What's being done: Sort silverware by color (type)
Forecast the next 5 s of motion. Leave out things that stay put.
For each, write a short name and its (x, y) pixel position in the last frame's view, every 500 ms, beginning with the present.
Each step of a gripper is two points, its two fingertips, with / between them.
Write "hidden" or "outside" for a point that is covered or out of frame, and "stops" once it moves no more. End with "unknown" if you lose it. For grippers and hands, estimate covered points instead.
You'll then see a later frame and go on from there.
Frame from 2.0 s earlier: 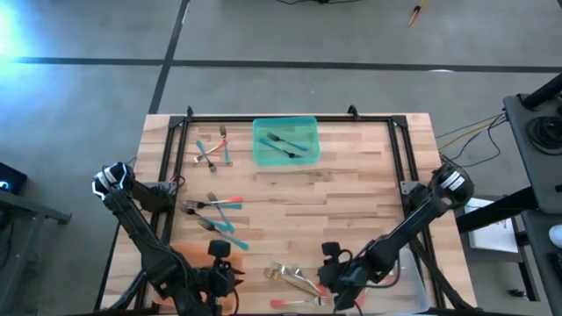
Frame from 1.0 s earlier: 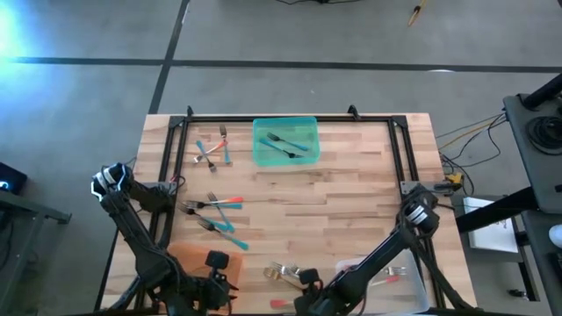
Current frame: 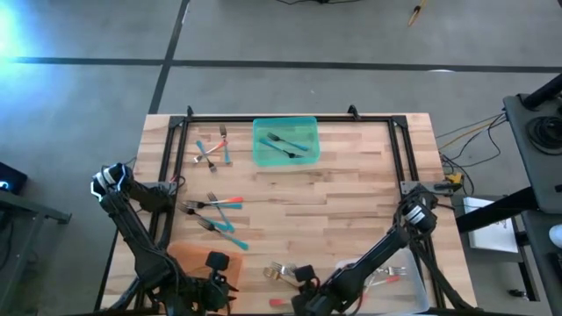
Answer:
red-handled silver fork: (300, 302) (300, 302) (301, 300) (306, 301) (329, 301) (353, 301) (368, 295) (370, 287) (370, 282) hidden (369, 282)
robot's right gripper: (300, 305)/(299, 299) (301, 303)/(299, 297) (303, 300)/(302, 295) (303, 298)/(303, 298) (311, 296)/(311, 296) (357, 302)/(357, 301) (381, 290)/(381, 290) (383, 283)/(383, 282) (377, 287)/(379, 280) (328, 277)/(330, 270) (314, 274)/(317, 268)

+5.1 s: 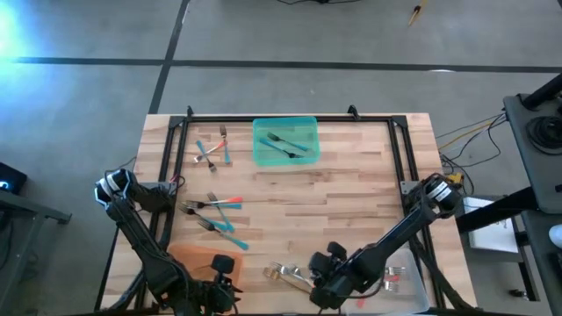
robot's right gripper: (311, 277)/(314, 271) (307, 282)/(309, 275) (306, 283)/(308, 277) (305, 284)/(307, 278) (303, 279)/(305, 273) (305, 279)/(306, 274) (307, 278)/(307, 278) (305, 270)/(305, 270) (334, 284)/(334, 284) (363, 293)/(363, 293) (362, 295)/(362, 289)

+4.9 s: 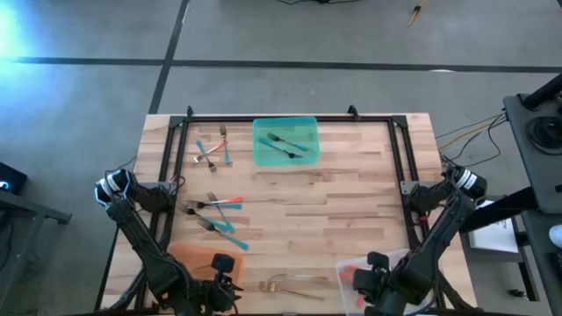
red-handled silver fork: (298, 277) (298, 277) (298, 277) (298, 277) (297, 274) (305, 267) (347, 273) (375, 276) (377, 274) (371, 272) hidden
robot's right gripper: (362, 294)/(363, 291) (323, 297)/(323, 288) (307, 275)/(307, 269) (303, 276)/(303, 271) (301, 273)/(301, 272) (310, 265)/(310, 265) (360, 281)/(360, 281) (377, 283)/(377, 283) (381, 279)/(382, 277) (358, 297)/(359, 291) (315, 290)/(315, 284)

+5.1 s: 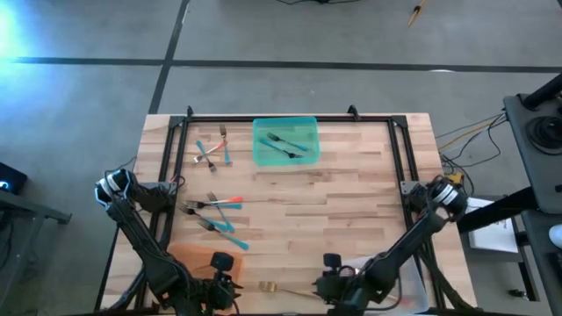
gold fork: (291, 291) (291, 291) (291, 291) (291, 291) (292, 291) (281, 275) (293, 238) (292, 226) (290, 223) (290, 219) (291, 215)
robot's left gripper: (243, 289)/(242, 294) (243, 289)/(242, 294) (241, 292)/(240, 297) (241, 292)/(240, 297) (241, 292)/(240, 297) (247, 267)/(247, 272) (242, 232)/(244, 237) (247, 219)/(249, 222) (256, 246)/(257, 250) (255, 249)/(257, 252) (276, 236)/(277, 239)
robot's right gripper: (313, 292)/(313, 286) (303, 301)/(302, 295) (295, 295)/(295, 289) (295, 292)/(296, 288) (296, 290)/(296, 289) (287, 275)/(287, 274) (304, 232)/(304, 231) (299, 225)/(299, 225) (298, 224)/(299, 223) (298, 221)/(299, 219) (298, 219)/(298, 217)

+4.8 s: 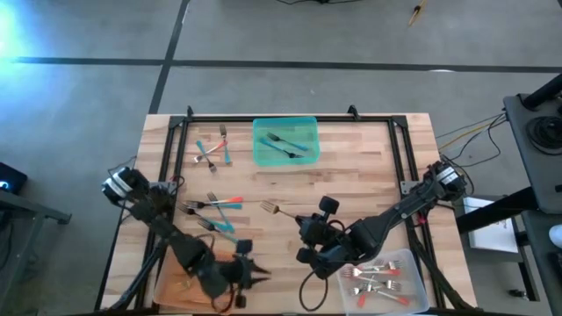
gold fork: (290, 215) (292, 215) (289, 205) (285, 197) (285, 197) (285, 197) (285, 197) (284, 198) (281, 196) (247, 214) hidden
robot's left gripper: (273, 273)/(272, 276) (258, 209)/(259, 211) (271, 212)/(271, 215) (265, 192)/(267, 194) (276, 206)/(277, 211) (279, 194)/(283, 205) (281, 188)/(286, 197) (284, 193)/(284, 193) (284, 192)/(284, 192) (257, 208)/(257, 208) (211, 249)/(211, 250)
robot's right gripper: (297, 218)/(298, 216) (299, 217)/(300, 216) (295, 204)/(295, 202) (294, 201)/(295, 200) (294, 201)/(295, 200) (293, 202)/(294, 201) (293, 202)/(294, 201) (293, 203)/(294, 201) (291, 207)/(293, 203) (298, 232)/(300, 223) (300, 229)/(302, 222)

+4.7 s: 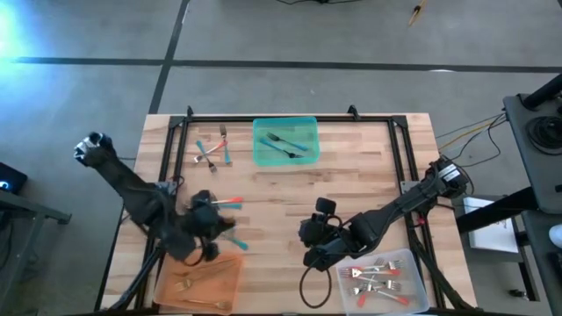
gold fork: (227, 228) hidden hidden hidden hidden (207, 280) stops
robot's left gripper: (236, 224)/(236, 224) (202, 263)/(202, 263) (198, 273)/(198, 273) (201, 272)/(201, 273) (207, 274)/(207, 279) (222, 231)/(222, 238) (218, 201)/(218, 206) (211, 198)/(212, 203) (213, 203)/(213, 208) (212, 204)/(212, 209) (217, 208)/(218, 213)
robot's right gripper: (300, 230)/(302, 222) (300, 228)/(301, 222) (300, 227)/(301, 222) (301, 226)/(303, 221) (303, 225)/(305, 220) (305, 217)/(306, 212) (318, 198)/(319, 193) (323, 186)/(325, 182) (328, 177)/(331, 173) (326, 177)/(328, 173) (323, 177)/(325, 172)

